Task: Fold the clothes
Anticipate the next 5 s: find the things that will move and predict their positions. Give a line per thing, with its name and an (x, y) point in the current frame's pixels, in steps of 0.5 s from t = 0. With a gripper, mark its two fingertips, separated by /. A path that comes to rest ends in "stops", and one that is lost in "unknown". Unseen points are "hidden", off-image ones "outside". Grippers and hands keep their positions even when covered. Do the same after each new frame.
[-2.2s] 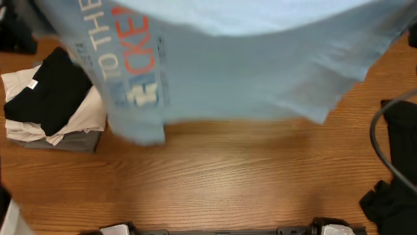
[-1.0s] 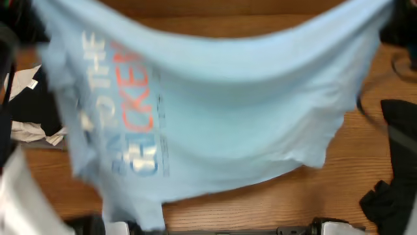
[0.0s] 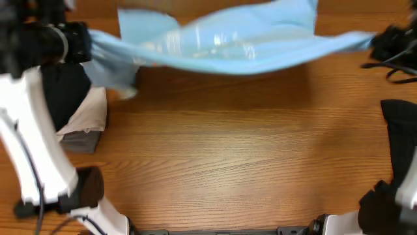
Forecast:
light blue printed t-shirt: (218, 42) (220, 80) (219, 83) (218, 86) (218, 86) (218, 86) (218, 86) (218, 86) (218, 87) (217, 87) (215, 90)
robot's left gripper: (92, 46)/(92, 46) (126, 96)/(130, 95) (121, 121)/(134, 119) (114, 123)/(127, 121) (128, 133)/(143, 131) (143, 147)/(152, 146) (117, 167)/(130, 163) (129, 161)/(130, 160) (150, 145)/(150, 145) (150, 159)/(150, 159) (118, 164)/(119, 163)
robot's right gripper: (369, 47)/(369, 47) (326, 114)/(331, 117) (326, 113)/(345, 124) (316, 120)/(332, 131) (320, 117)/(339, 130) (314, 124)/(331, 138) stops

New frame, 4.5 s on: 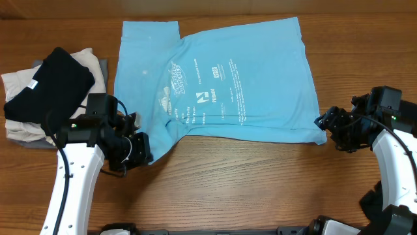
light blue printed t-shirt: (217, 87) (215, 90) (212, 93) (210, 95) (210, 95) (210, 95) (211, 94) (212, 92) stops
robot's left gripper: (150, 159)/(150, 159) (118, 164)/(119, 163) (103, 148)/(108, 146) (147, 139)/(162, 139) (158, 121)/(168, 121) (163, 124)/(168, 125) (163, 131)/(163, 131) (154, 107)/(154, 107) (138, 121)/(138, 121) (128, 118)/(128, 118) (128, 118)/(128, 118)
robot's right gripper: (315, 122)/(331, 136) (314, 122)/(331, 136) (314, 122)/(331, 136) (314, 122)/(331, 136) (314, 122)/(331, 136) (314, 122)/(331, 136) (314, 122)/(331, 136) (318, 116)/(333, 129) (312, 126)/(323, 137) (298, 129)/(309, 137) (293, 136)/(303, 145)

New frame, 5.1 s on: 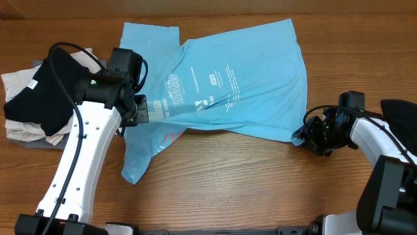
light blue printed t-shirt: (210, 90) (210, 90) (208, 83) (208, 89) (208, 95) (208, 95) (208, 95) (212, 89) (215, 92) (219, 97) (232, 104)
robot's left gripper: (128, 118)/(128, 118) (128, 120)/(128, 120) (123, 122)/(123, 122) (124, 123)/(124, 123) (124, 123)/(125, 123) (124, 123)/(125, 123) (125, 123)/(125, 123) (136, 127)/(136, 127) (151, 137)/(151, 137) (167, 159)/(170, 159) (157, 152)/(169, 152)
robot's right gripper: (293, 135)/(301, 144) (293, 139)/(295, 142) (322, 106)/(324, 108) (321, 128)/(333, 139) (291, 152)/(302, 161) (280, 158)/(287, 165) (289, 159)/(289, 159) (339, 131)/(339, 131) (347, 126)/(347, 126) (365, 121)/(365, 121) (375, 126)/(376, 126)

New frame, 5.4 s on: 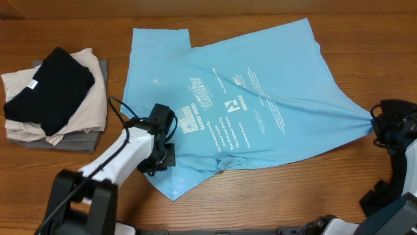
robot's left gripper: (160, 168)/(160, 168) (129, 159)/(129, 159) (141, 146)/(147, 144) (157, 125)/(162, 125) (147, 111)/(148, 111) (137, 87)/(138, 86) (142, 75)/(147, 73) (174, 122)/(180, 122) (161, 150)/(173, 150) (174, 156)/(174, 156) (163, 150)/(163, 150)
robot's right gripper: (375, 126)/(375, 126) (374, 126)/(374, 126) (374, 126)/(374, 126) (371, 132)/(371, 132) (370, 145)/(370, 145) (366, 150)/(366, 150) (366, 145)/(366, 145) (366, 142)/(366, 142) (366, 142)/(366, 142) (366, 142)/(366, 142) (368, 138)/(368, 139)

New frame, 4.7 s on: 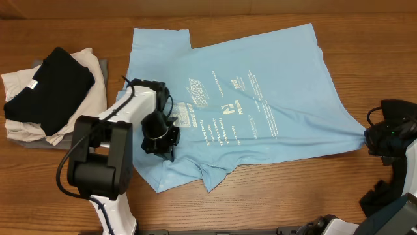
light blue printed t-shirt: (229, 106) (230, 104) (230, 101) (231, 98) (229, 95) (228, 92) stops
robot's left gripper: (172, 160)/(172, 160) (161, 145)/(161, 144) (161, 135)/(161, 135) (160, 131)/(160, 131) (157, 116)/(157, 116) (150, 95)/(150, 95) (143, 80)/(150, 80) (140, 107)/(155, 108) (154, 145)/(162, 145) (146, 149)/(155, 149) (145, 153)/(145, 153)
robot's right gripper: (366, 141)/(366, 142) (369, 133)/(369, 133) (372, 124)/(373, 125) (375, 121)/(375, 121) stops

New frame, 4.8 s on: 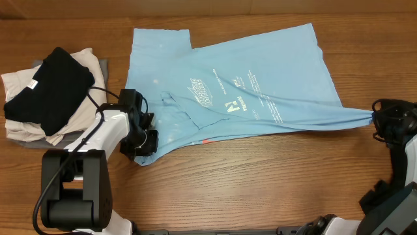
light blue printed t-shirt: (227, 91) (224, 93) (221, 95) stops
robot's left gripper: (150, 154)/(150, 154) (129, 150)/(129, 150) (119, 147)/(119, 147) (117, 148)/(121, 146) (117, 147)/(121, 146) (135, 142)/(142, 141) (135, 131)/(147, 130) (172, 124)/(184, 124) (176, 129)/(179, 129) (173, 125)/(173, 125) (160, 97)/(160, 97)
robot's right gripper: (375, 118)/(375, 119) (369, 126)/(369, 127) (352, 144)/(353, 146) (332, 131)/(334, 132) (341, 114)/(342, 116) (341, 117)/(342, 119) (341, 117)/(342, 119) (341, 117)/(342, 119) stops

